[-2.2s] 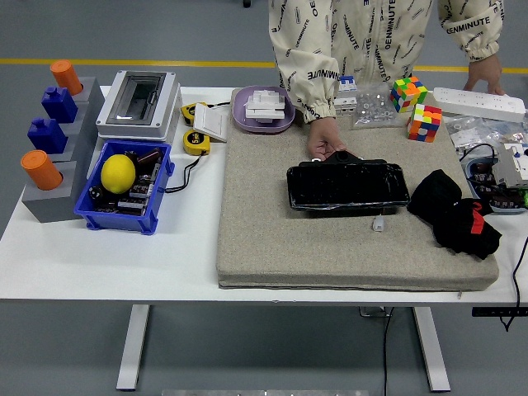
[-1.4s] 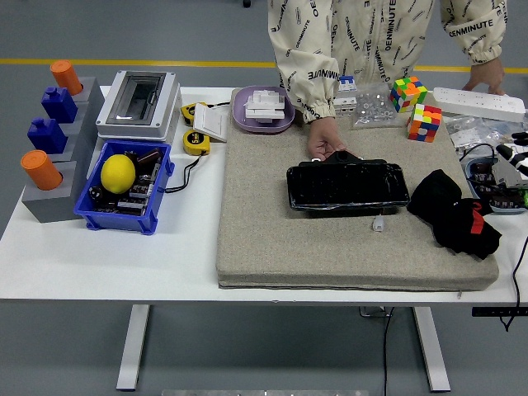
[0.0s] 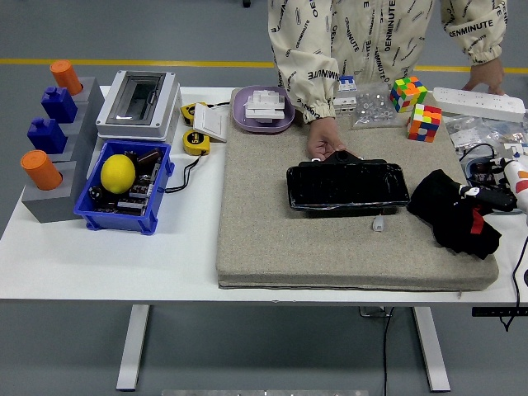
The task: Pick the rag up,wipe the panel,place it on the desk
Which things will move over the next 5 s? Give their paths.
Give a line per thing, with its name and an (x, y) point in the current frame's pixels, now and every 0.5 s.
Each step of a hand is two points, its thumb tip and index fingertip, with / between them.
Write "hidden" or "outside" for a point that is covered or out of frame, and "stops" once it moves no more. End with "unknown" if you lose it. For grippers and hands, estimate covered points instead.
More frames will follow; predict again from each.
black rag with red tag: (455, 215) (455, 215) (455, 215) (455, 215) (455, 215) (455, 214) (459, 210) (458, 202) (451, 190) (436, 173) (423, 173)
right robot hand: (460, 191)/(490, 164) (446, 202)/(469, 179) (431, 208)/(456, 186) (429, 210)/(454, 190) (429, 213)/(454, 193) (432, 212)/(457, 194) (439, 210)/(462, 192) (438, 202)/(461, 183) (431, 191)/(455, 171) (416, 174)/(440, 154) (402, 176)/(425, 154)

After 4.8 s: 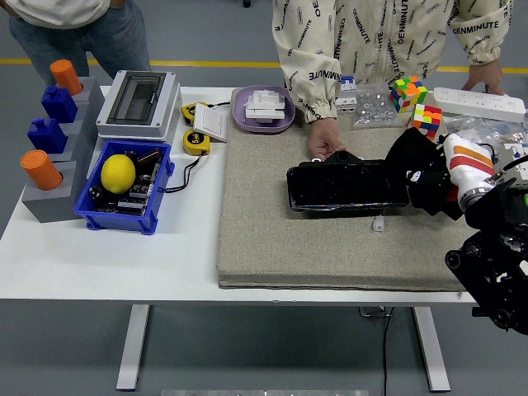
black rag with red tag: (428, 172) (416, 175) (394, 173) (365, 175) (334, 177) (316, 177) (317, 175) (339, 176) (380, 172) (414, 172) (422, 173)
right robot hand: (408, 175)/(431, 153) (394, 177)/(417, 156) (373, 177)/(394, 155) (345, 180)/(364, 156) (315, 185)/(331, 158) (297, 187)/(311, 157) (298, 184)/(312, 154) (319, 182)/(334, 155) (359, 175)/(378, 151) (392, 174)/(413, 150) (400, 174)/(421, 150)

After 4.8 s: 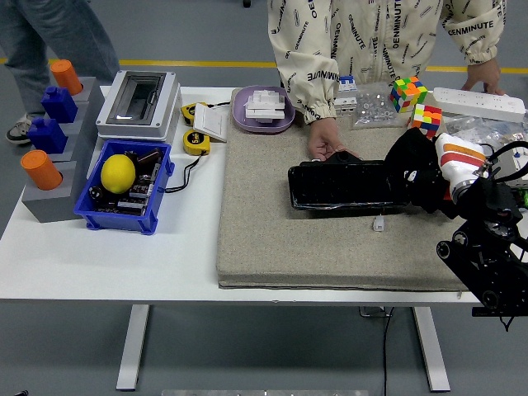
black rag with red tag: (427, 173) (415, 172) (388, 173) (358, 175) (319, 181) (302, 184) (320, 182) (354, 178) (388, 175) (418, 173) (423, 174)
right robot hand: (405, 175)/(427, 151) (393, 173)/(413, 148) (367, 176)/(385, 150) (337, 180)/(353, 153) (299, 192)/(310, 160) (283, 196)/(293, 162) (301, 192)/(312, 159) (336, 185)/(349, 156) (369, 181)/(386, 153) (397, 178)/(416, 150) (402, 178)/(421, 151)

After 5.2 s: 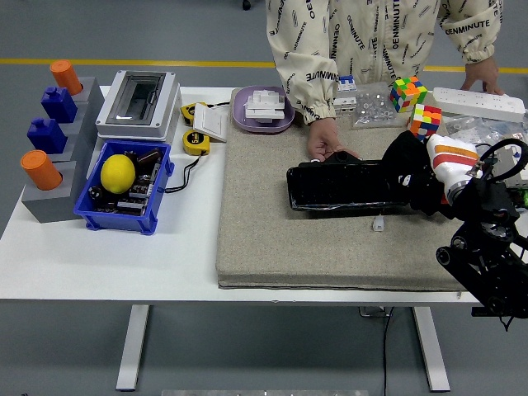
black rag with red tag: (420, 175) (402, 173) (380, 175) (338, 179) (295, 188) (303, 188) (326, 186) (374, 181) (436, 181) (482, 181) (478, 194)
right robot hand: (399, 179)/(418, 152) (382, 178)/(399, 150) (359, 181)/(376, 153) (318, 188)/(333, 158) (276, 200)/(285, 166) (285, 200)/(294, 166) (307, 197)/(318, 165) (355, 188)/(369, 159) (414, 186)/(433, 159) (463, 185)/(486, 158) (459, 195)/(483, 171)

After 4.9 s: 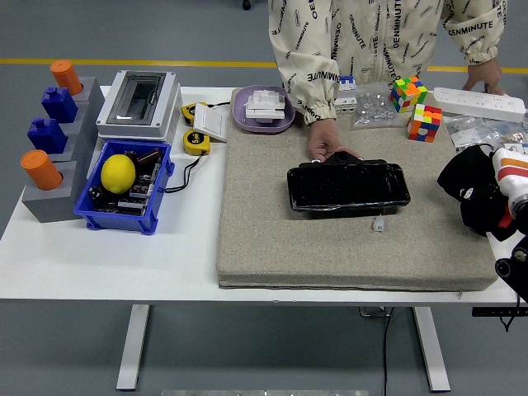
black rag with red tag: (479, 191) (473, 203) (464, 204) (460, 207) (455, 211) stops
right robot hand: (460, 193)/(484, 167) (452, 201)/(477, 179) (442, 200)/(468, 178) (438, 203)/(463, 181) (433, 206)/(458, 184) (429, 206)/(456, 185) (432, 202)/(455, 182) (442, 192)/(462, 170) (449, 160)/(479, 136) (481, 111)/(511, 93) (501, 95)/(521, 86)

